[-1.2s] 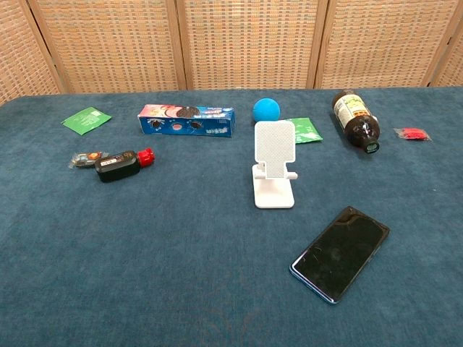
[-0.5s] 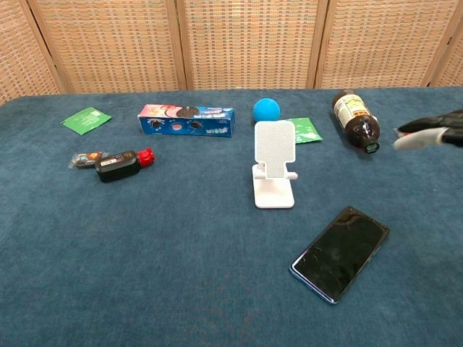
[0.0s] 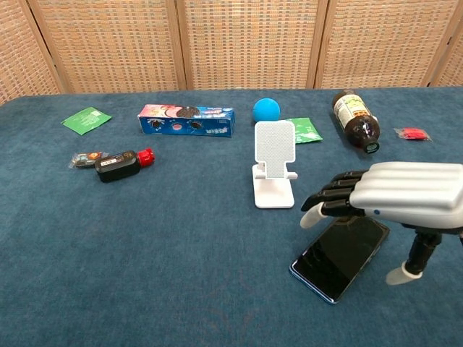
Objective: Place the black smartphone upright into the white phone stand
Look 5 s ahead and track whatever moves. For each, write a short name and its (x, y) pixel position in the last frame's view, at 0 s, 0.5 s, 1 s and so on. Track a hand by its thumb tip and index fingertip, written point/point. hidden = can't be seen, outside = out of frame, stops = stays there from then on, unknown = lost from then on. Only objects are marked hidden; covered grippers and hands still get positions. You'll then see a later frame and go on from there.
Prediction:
black smartphone: (340, 254) (340, 254) (341, 254) (344, 232) (328, 146) (292, 101) (285, 107) (284, 116) (279, 119) (276, 123) (274, 127)
five-fingered robot hand: (389, 279)/(334, 184) (376, 286)/(321, 198) (372, 288)/(321, 207) (367, 261)/(330, 191) (355, 169)/(308, 105) (324, 107)/(258, 83) (314, 110)/(244, 102) (314, 118)/(244, 111) (308, 121)/(237, 115) (309, 123)/(222, 117) (318, 123)/(222, 112)

